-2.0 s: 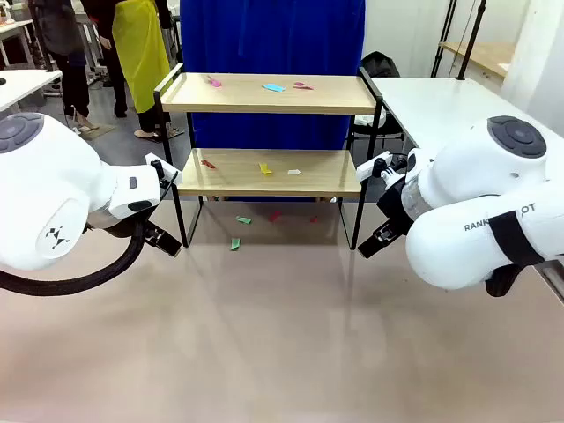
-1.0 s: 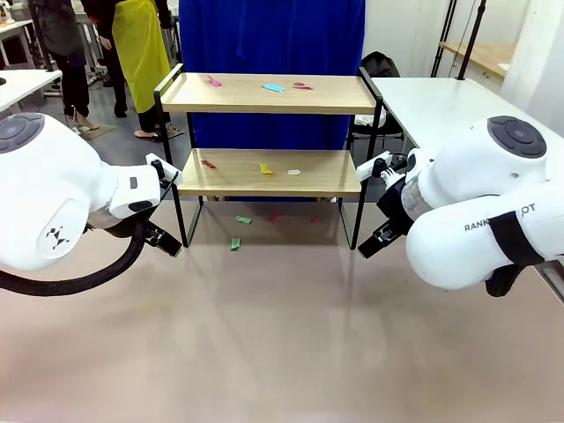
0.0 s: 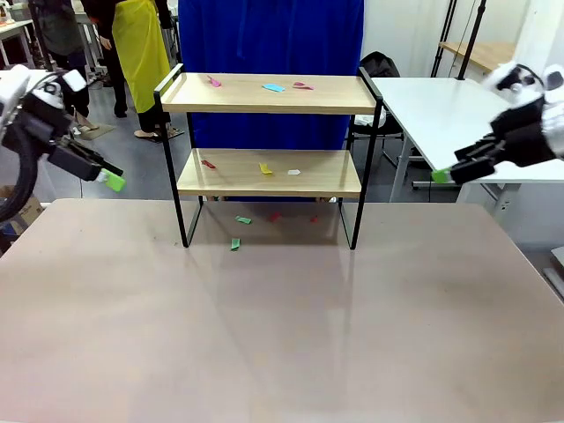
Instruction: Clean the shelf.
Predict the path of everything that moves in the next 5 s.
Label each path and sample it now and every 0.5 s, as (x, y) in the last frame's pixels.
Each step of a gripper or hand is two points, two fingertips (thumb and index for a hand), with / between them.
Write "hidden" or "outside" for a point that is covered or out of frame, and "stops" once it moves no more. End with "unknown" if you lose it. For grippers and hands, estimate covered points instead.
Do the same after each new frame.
turquoise microfiber duster: hidden hidden hidden hidden hidden hidden hidden hidden hidden (200, 133) (158, 71)
robot's left gripper: (123, 187)/(123, 176) (114, 195)/(120, 183) (119, 183)/(122, 173) (122, 170)/(132, 165) (103, 175)/(120, 166) (94, 179)/(114, 165) (85, 178)/(105, 160) (75, 165)/(96, 146) stops
robot's right gripper: (456, 159)/(435, 177) (467, 166)/(452, 185) (468, 159)/(454, 177) (460, 152)/(456, 166) (462, 159)/(462, 175) (465, 157)/(466, 172) (466, 155)/(467, 170) (473, 140)/(474, 154) stops

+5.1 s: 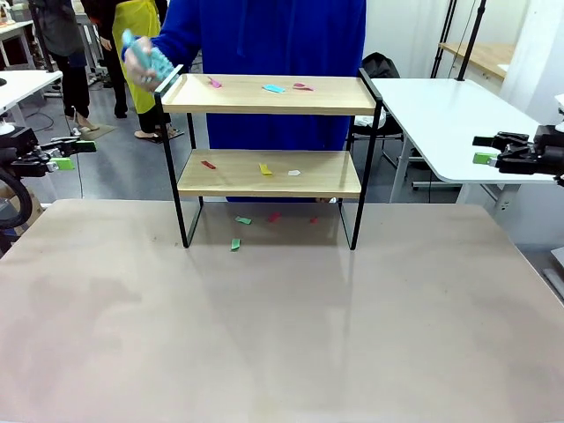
turquoise microfiber duster: (149, 58) (145, 116) (147, 116) (148, 116) (148, 116) (147, 116) (147, 117) (145, 118) stops
human hand: (146, 48)/(148, 73) (129, 114)/(120, 126) (131, 113)/(122, 126) (133, 113)/(124, 125) (133, 114)/(124, 127) (132, 116)/(124, 128) (132, 118)/(123, 130) (130, 120)/(122, 132) stops
robot's left gripper: (75, 164)/(96, 146) (75, 164)/(96, 146) (75, 164)/(96, 146) (75, 164)/(96, 146) (57, 109)/(74, 98) (63, 63)/(57, 63) (95, 87)/(73, 87) (98, 78)/(70, 78) (128, 104)/(85, 98) (138, 142)/(97, 137) (139, 148)/(102, 143)

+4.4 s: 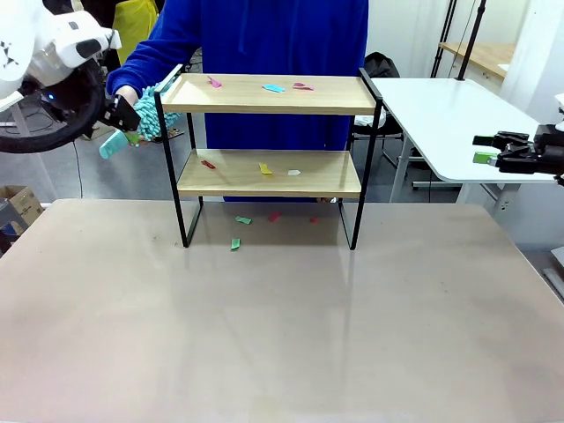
turquoise microfiber duster: (144, 119) (144, 120) (144, 121) (142, 120) (132, 115) (115, 107) (99, 99) (74, 118) (58, 181) (76, 233) (86, 243)
robot's left gripper: (135, 137)/(94, 131) (140, 148)/(100, 142) (123, 150)/(117, 149) (123, 148)/(118, 148) (124, 149)/(118, 149) (125, 150)/(119, 150) (64, 126)/(58, 124) outside outside outside outside

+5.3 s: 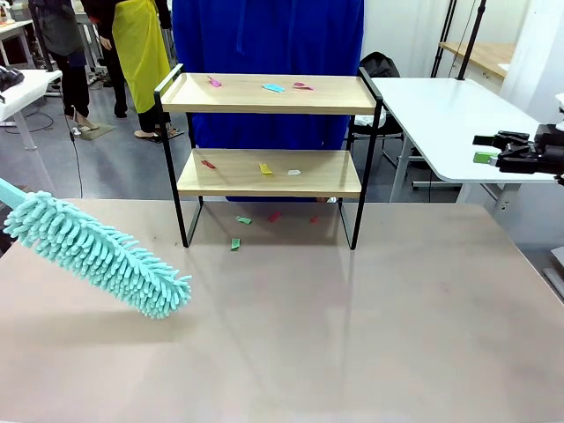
turquoise microfiber duster: (84, 246) (84, 246) (85, 246) (85, 246) (124, 217) (164, 189) (202, 139) (240, 85) (278, 30) (318, 26) (358, 22)
robot's left gripper: outside outside outside outside outside (8, 163)/(13, 159) (91, 84)/(91, 82) (163, 51)/(158, 50) (193, 40)/(188, 39) (307, 2)/(297, 4) (365, 28)/(354, 30)

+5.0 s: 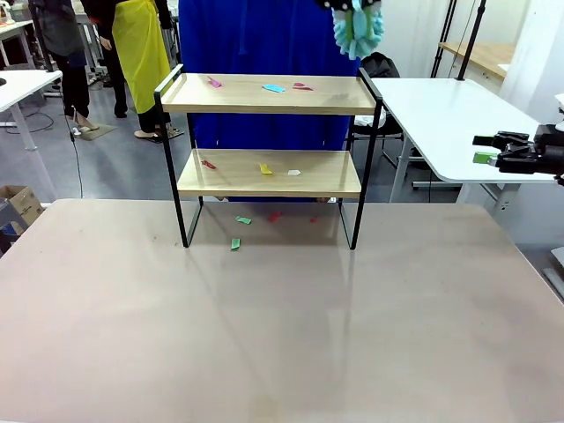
turquoise microfiber duster: (358, 22) (367, 37) (370, 49) (364, 69) (337, 81) (300, 84) (264, 86) (180, 91) (166, 81) (163, 71) (178, 59)
pink paper scrap: (214, 82) (214, 82) (214, 82) (214, 82) (214, 82) (214, 82) (214, 82) hidden hidden (123, 201) (123, 201)
light blue paper scrap: (273, 87) (273, 87) (273, 87) (273, 87) hidden hidden hidden hidden hidden (152, 200) (152, 200)
folded pink paper scrap: (302, 86) (302, 86) (302, 86) (302, 86) hidden hidden hidden hidden hidden (208, 165) (208, 165)
robot's left gripper: (365, 28)/(354, 30) (378, 45)/(368, 46) (396, 74)/(386, 76) (377, 85)/(369, 87) (373, 119)/(365, 121) (361, 117)/(353, 119) (279, 115)/(271, 116) (162, 120)/(154, 119) (156, 99)/(147, 97) (160, 97)/(151, 95) (137, 37)/(129, 37)

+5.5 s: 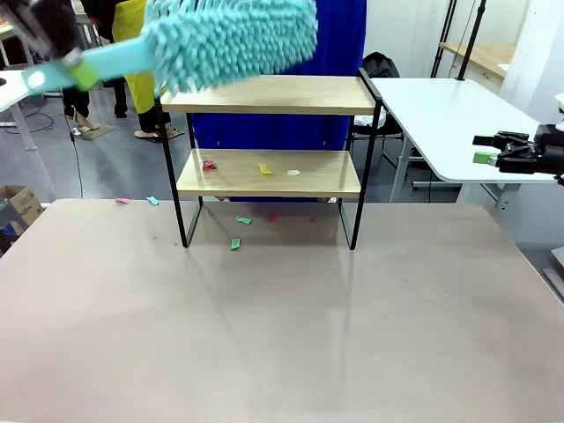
turquoise microfiber duster: (194, 48) (161, 163) (134, 248) (123, 275) (123, 277) (123, 277) (123, 277) (123, 277) (123, 277) (156, 256) (189, 236)
human hand: outside outside outside outside outside outside (271, 135)/(257, 149) (258, 145)/(249, 158) stops
robot's left gripper: (94, 82)/(90, 80) (25, 159)/(27, 154) (6, 218)/(10, 212) outside/(2, 234) (0, 240)/(4, 234) (0, 240)/(4, 234) (0, 240)/(4, 234) (0, 240)/(4, 234) (0, 240)/(4, 234) (15, 239)/(19, 233) (114, 226)/(114, 221)

